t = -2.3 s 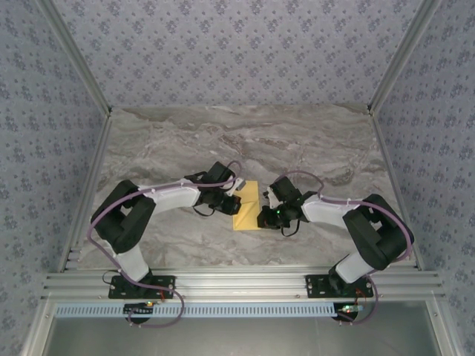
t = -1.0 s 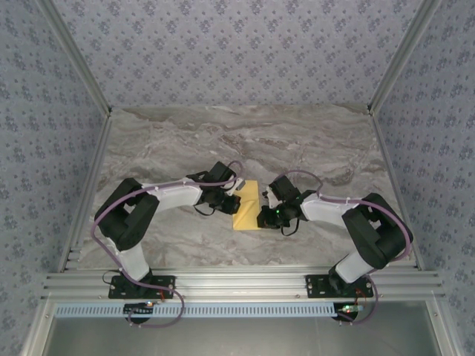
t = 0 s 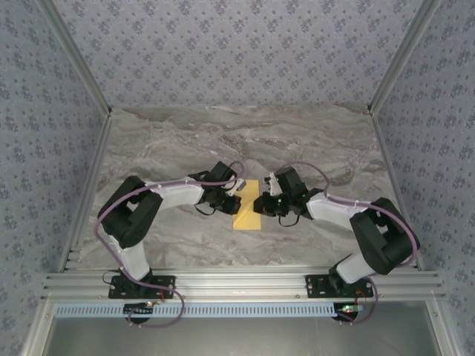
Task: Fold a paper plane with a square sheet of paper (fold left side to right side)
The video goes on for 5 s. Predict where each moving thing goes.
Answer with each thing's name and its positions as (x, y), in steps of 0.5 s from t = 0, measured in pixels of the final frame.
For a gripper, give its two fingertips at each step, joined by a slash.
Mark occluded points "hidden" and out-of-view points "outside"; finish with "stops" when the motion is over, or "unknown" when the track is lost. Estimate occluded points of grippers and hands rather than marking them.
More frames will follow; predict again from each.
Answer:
robot's left gripper: (237, 210)/(237, 210) (237, 210)/(237, 210) (237, 210)/(237, 210) (235, 209)/(239, 210) (237, 209)/(242, 210) (241, 219)/(246, 220) (237, 223)/(242, 224) (237, 225)/(240, 226) (228, 230)/(230, 230) (237, 225)/(240, 226) (237, 227)/(238, 227)
robot's right gripper: (253, 209)/(254, 210) (242, 203)/(243, 203) (245, 208)/(246, 208) stops

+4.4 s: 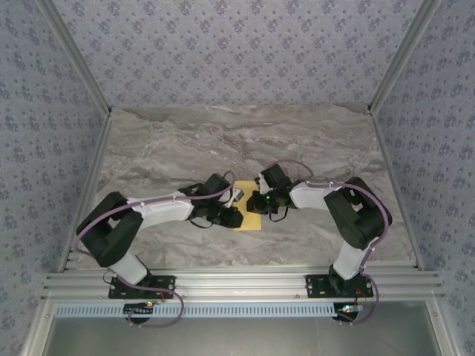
robot's left gripper: (238, 223)/(241, 224) (237, 227)/(238, 227) (237, 227)/(238, 227) (237, 226)/(237, 226) (238, 225)/(238, 225) (239, 225)/(239, 225) (238, 225)/(239, 225) (247, 218)/(248, 218) (241, 224)/(241, 224) (227, 228)/(230, 228) (234, 199)/(242, 199)
robot's right gripper: (248, 210)/(249, 210) (248, 208)/(249, 208) (241, 215)/(242, 216) (243, 218)/(244, 219) (250, 213)/(251, 213) (257, 206)/(258, 206) (259, 205)/(260, 205) (259, 204)/(260, 205) (259, 204)/(260, 205) (258, 202)/(261, 203) (264, 197)/(275, 199)

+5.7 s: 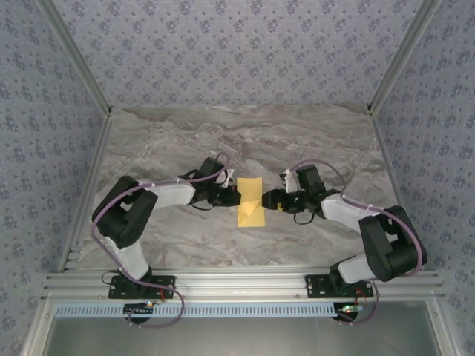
yellow paper sheet: (250, 202) (250, 201) (247, 189) (241, 170) (236, 156) (237, 162) (237, 178) (240, 186) (243, 195) (246, 202) (245, 202)
robot's left gripper: (241, 202)/(241, 202) (239, 199)/(239, 199) (228, 194)/(239, 193) (224, 172)/(235, 170) (234, 167)/(237, 167) (235, 175)/(235, 175) (222, 194)/(222, 194) (230, 208)/(230, 208) (244, 210)/(253, 213) (244, 198)/(261, 199) (224, 204)/(238, 198)
robot's right gripper: (260, 203)/(272, 205) (251, 198)/(261, 201) (252, 194)/(253, 194) (254, 156)/(254, 156) (244, 156)/(244, 156) (255, 156)/(262, 156) (314, 174)/(342, 180) (321, 176)/(351, 183) (318, 184)/(347, 189) (297, 187)/(322, 190) (254, 218)/(274, 205)

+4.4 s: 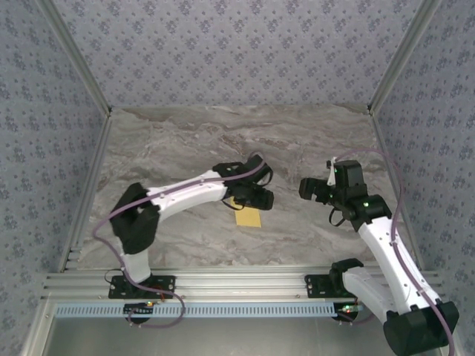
robot's left gripper: (250, 202)/(266, 204) (225, 206)/(239, 201) (217, 197)/(228, 190) (214, 198)/(225, 190) (226, 186)/(236, 180) (243, 179)/(251, 175) (247, 189)/(254, 186) stops
robot's right gripper: (304, 186)/(331, 190) (262, 205)/(284, 197) (245, 239)/(258, 215) (238, 225)/(244, 210) (238, 221)/(239, 220) (240, 220)/(240, 219) (244, 216)/(245, 215) (247, 215)/(248, 215) (250, 211)/(250, 210) (251, 207)/(252, 207) (253, 207)/(253, 207)

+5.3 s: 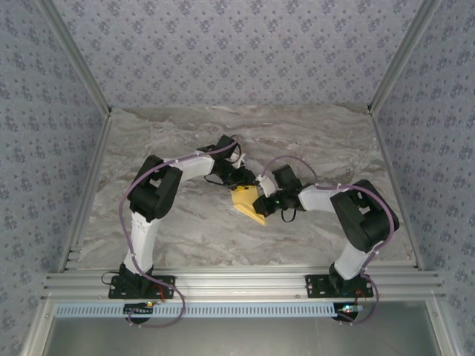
robot's left gripper: (248, 189)/(254, 187) (248, 189)/(254, 187) (248, 189)/(254, 187) (248, 189)/(254, 187) (248, 189)/(254, 187) (248, 189)/(254, 187) (248, 189)/(254, 187) (244, 186)/(252, 184) (239, 193)/(243, 192) (244, 204)/(248, 203) (243, 207)/(247, 206)

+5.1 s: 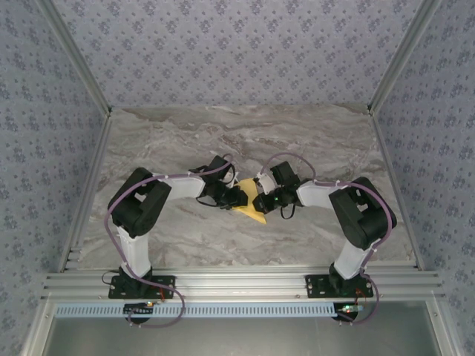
robot's left gripper: (243, 207)/(247, 206) (243, 207)/(247, 206) (243, 207)/(247, 206) (243, 207)/(247, 206) (243, 207)/(247, 206) (243, 207)/(247, 206) (243, 207)/(247, 206) (243, 207)/(247, 206) (242, 207)/(246, 206) (250, 212)/(254, 211) (252, 217)/(255, 216)
robot's right gripper: (253, 206)/(255, 206) (256, 197)/(264, 194) (252, 216)/(257, 215) (253, 221)/(259, 221) (254, 223)/(260, 222) (254, 224)/(259, 223) (252, 219)/(258, 219) (254, 222)/(260, 222) (256, 223)/(260, 223) stops

